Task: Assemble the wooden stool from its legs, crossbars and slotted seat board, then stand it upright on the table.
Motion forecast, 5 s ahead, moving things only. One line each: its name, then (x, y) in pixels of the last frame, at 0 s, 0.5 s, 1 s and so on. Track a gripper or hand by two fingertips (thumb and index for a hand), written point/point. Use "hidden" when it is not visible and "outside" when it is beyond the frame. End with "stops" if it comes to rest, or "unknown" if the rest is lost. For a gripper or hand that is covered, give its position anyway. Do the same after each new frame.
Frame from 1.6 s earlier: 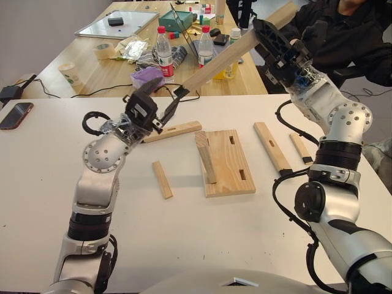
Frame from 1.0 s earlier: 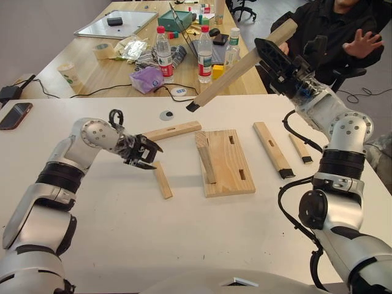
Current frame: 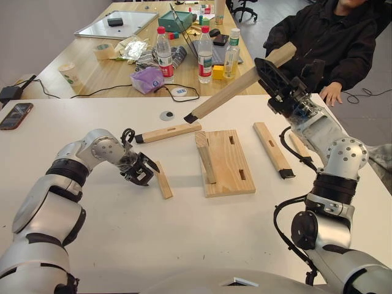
long wooden leg with black tip: (241, 83) (240, 87) (241, 92) (247, 100) (253, 105) (254, 105) (254, 105) (255, 104) (256, 104) (258, 104) (259, 98)
short wooden crossbar: (162, 179) (162, 179) (162, 179) (159, 181) (142, 187) (123, 192) (122, 193) (121, 194) (121, 194) (123, 189) (124, 176)
left gripper: (160, 172)/(148, 186) (164, 169)/(152, 181) (167, 169)/(154, 179) (162, 173)/(152, 180) (144, 178)/(137, 182) (125, 183)/(118, 186) (125, 184)/(117, 187) (123, 183)/(114, 187) (121, 179)/(111, 186) (128, 175)/(116, 184) (129, 166)/(120, 174)
right gripper: (254, 59)/(262, 61) (255, 63)/(263, 64) (257, 69)/(265, 70) (263, 78)/(271, 80) (270, 84)/(277, 86) (271, 85)/(278, 87) (272, 85)/(278, 86) (273, 84)/(279, 86) (274, 83)/(281, 85) (275, 83)/(282, 86) (276, 77)/(283, 79)
human hand on the left: outside outside (273, 64)/(266, 71) (272, 68)/(264, 77) (270, 70)/(263, 79) (270, 72)/(262, 81) (270, 72)/(263, 81) (271, 70)/(263, 79) (272, 69)/(265, 78) (272, 63)/(264, 72) (272, 59)/(265, 67)
human hand on the right: (322, 98)/(328, 106) (322, 98)/(328, 106) (322, 98)/(327, 106) (320, 98)/(324, 106) (318, 97)/(321, 106) (316, 98)/(320, 107) (316, 98)/(320, 106) (320, 87)/(324, 90) (327, 63)/(330, 53) (311, 88)/(318, 92) (315, 90)/(321, 99)

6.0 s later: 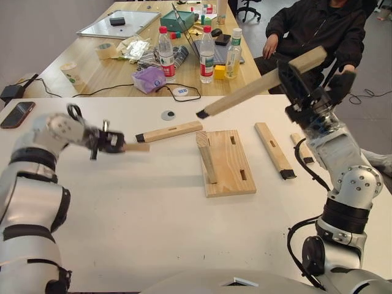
long wooden leg with black tip: (262, 83) (238, 57) (220, 63) (218, 69) (221, 69) (224, 71) (230, 66) (240, 60) (251, 58) (262, 56) (266, 53)
short wooden crossbar: (127, 147) (167, 78) (186, 59) (188, 63) (194, 58) (197, 66) (202, 69) (212, 66) (222, 61) (233, 57) (238, 55)
left gripper: (127, 144)/(126, 150) (163, 65)/(159, 80) (178, 41)/(174, 59) (178, 46)/(174, 63) (184, 43)/(180, 60) (187, 52)/(183, 68) (192, 57)/(189, 73) (201, 55)/(200, 72) (210, 54)/(210, 71) (219, 52)/(220, 70) (224, 50)/(225, 69)
right gripper: (278, 60)/(287, 63) (242, 32)/(250, 33) (214, 43)/(223, 37) (212, 51)/(222, 45) (216, 51)/(226, 45) (219, 51)/(229, 45) (224, 37)/(235, 34) (234, 22)/(247, 20) (245, 12)/(258, 11) (256, 2)/(269, 2) (261, 0)/(274, 0)
human hand on the right: (336, 77)/(338, 87) (332, 79)/(334, 88) (330, 81)/(331, 91) (326, 85)/(328, 93) (326, 86)/(327, 94) (326, 87)/(327, 94) (328, 86)/(329, 93) (331, 83)/(331, 92) (333, 82)/(334, 91) (335, 80)/(336, 89) outside

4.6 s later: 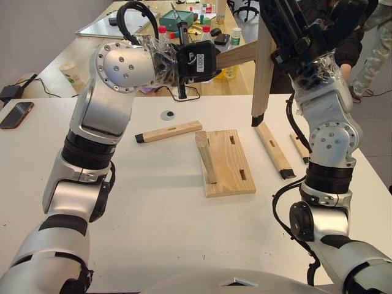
long wooden leg with black tip: (264, 55) (267, 53) (270, 50) (268, 53) (262, 56) (258, 58) (255, 58) (253, 59) (259, 59) (269, 58) (278, 57)
short wooden crossbar: (235, 56) (239, 54) (243, 52) (242, 54) (239, 55) (234, 55) (231, 55) (229, 57) (231, 61) stops
left gripper: (221, 52)/(222, 70) (225, 50)/(226, 69) (229, 48)/(231, 67) (239, 46)/(239, 66) (260, 37)/(259, 63) (255, 37)/(254, 64) (251, 35)/(250, 64) (243, 34)/(242, 66) (215, 14)/(226, 42) (199, 0)/(219, 15) (208, 0)/(227, 0)
right gripper: (258, 0)/(271, 0) (262, 0)/(275, 0) (266, 0)/(279, 0) (261, 0)/(275, 0) (251, 0)/(268, 0) (245, 0)/(262, 0) (242, 0)/(258, 0) (242, 0)/(258, 0) (250, 3)/(266, 4) (268, 3)/(281, 4) (285, 0)/(293, 0)
human hand on the right: (336, 80)/(337, 89) outside outside outside (336, 80)/(337, 89) (338, 97)/(340, 108) (339, 109)/(340, 121) (338, 110)/(339, 122) (339, 110)/(341, 121) outside outside

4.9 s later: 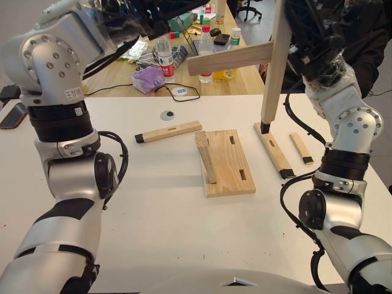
long wooden leg with black tip: (278, 56) (279, 58) (272, 59) (262, 66) (261, 67) (257, 69) (252, 74) (245, 85) (240, 91) (236, 92) (237, 93)
short wooden crossbar: (233, 58) (230, 66) (223, 71) (215, 83) (214, 83) (210, 86) (208, 93) (203, 98) (198, 102) stops
left gripper: (199, 0)/(219, 0) (243, 0)/(255, 0) (260, 0)/(272, 0) (262, 0)/(274, 0) (265, 0)/(276, 0) (265, 2)/(276, 4) (265, 13)/(277, 25) (258, 27)/(270, 47) (253, 37)/(264, 57) (250, 40)/(261, 59) (250, 32)/(261, 49)
right gripper: (285, 0)/(293, 0) (287, 0)/(294, 0) (273, 0)/(282, 0) (257, 7)/(268, 10) (256, 7)/(267, 11) (248, 24)/(259, 25) (236, 61)/(243, 55) (226, 81)/(224, 65) (221, 97)/(220, 77) (222, 103)/(221, 85) (223, 101)/(222, 88)

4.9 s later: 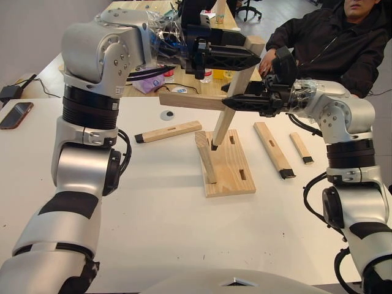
long wooden leg with black tip: (236, 92) (239, 95) (263, 108) (261, 121) (259, 134) (270, 108) (276, 83) (276, 79) (276, 79) (275, 80) (273, 82)
short wooden crossbar: (195, 102) (202, 105) (229, 111) (229, 123) (228, 135) (236, 104) (241, 77) (242, 73) (242, 74) (241, 76) (240, 78)
left gripper: (250, 40)/(261, 60) (249, 0)/(260, 4) (149, 0)/(159, 2) (141, 34)/(150, 36) (133, 67)/(140, 70) (153, 117)/(161, 127) (184, 140)/(193, 151) (189, 145)/(199, 157) (189, 146)/(198, 160) (198, 146)/(207, 160) (204, 147)/(212, 160)
right gripper: (222, 101)/(221, 88) (226, 99)/(226, 88) (251, 110)/(253, 100) (249, 123)/(251, 112) (248, 135)/(249, 124) (259, 106)/(262, 98) (265, 79)/(271, 74) (265, 75)/(272, 70) (264, 75)/(271, 69) (263, 77)/(270, 71) (262, 79)/(269, 72)

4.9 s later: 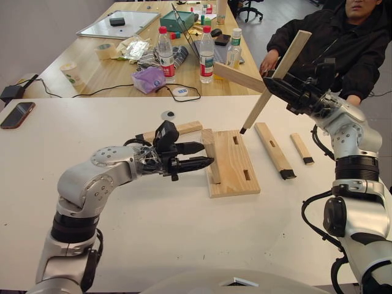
long wooden leg with black tip: (274, 81) (272, 83) (270, 85) (268, 88) (267, 89) (263, 109) (259, 129) (256, 140) (251, 143) (249, 149) (253, 152)
short wooden crossbar: (241, 78) (238, 80) (236, 82) (234, 86) (232, 88) (227, 109) (224, 129) (224, 139) (219, 141) (217, 149) (221, 152)
slotted wooden seat board: (231, 163) (231, 163) (231, 163) (231, 163) (225, 165) (222, 167) (220, 167) (217, 167) (217, 167) (214, 168) (214, 168)
slotted wooden leg: (211, 156) (211, 156) (211, 156) (212, 155) (193, 158) (188, 158) (186, 157) (184, 155) stops
left gripper: (205, 146)/(214, 160) (197, 149)/(203, 163) (198, 147)/(204, 163) (210, 140)/(219, 155) (184, 140)/(194, 160) (177, 139)/(186, 161) (175, 137)/(185, 159) (173, 134)/(183, 157) (172, 132)/(182, 154) stops
right gripper: (263, 78)/(269, 72) (261, 80)/(267, 73) (258, 83)/(264, 75) (256, 86)/(261, 78) (255, 87)/(259, 79) (251, 109)/(254, 99) (248, 129)/(249, 119) (246, 140)/(248, 130) (241, 142)/(243, 132) (238, 153)/(239, 140) (243, 158)/(243, 144)

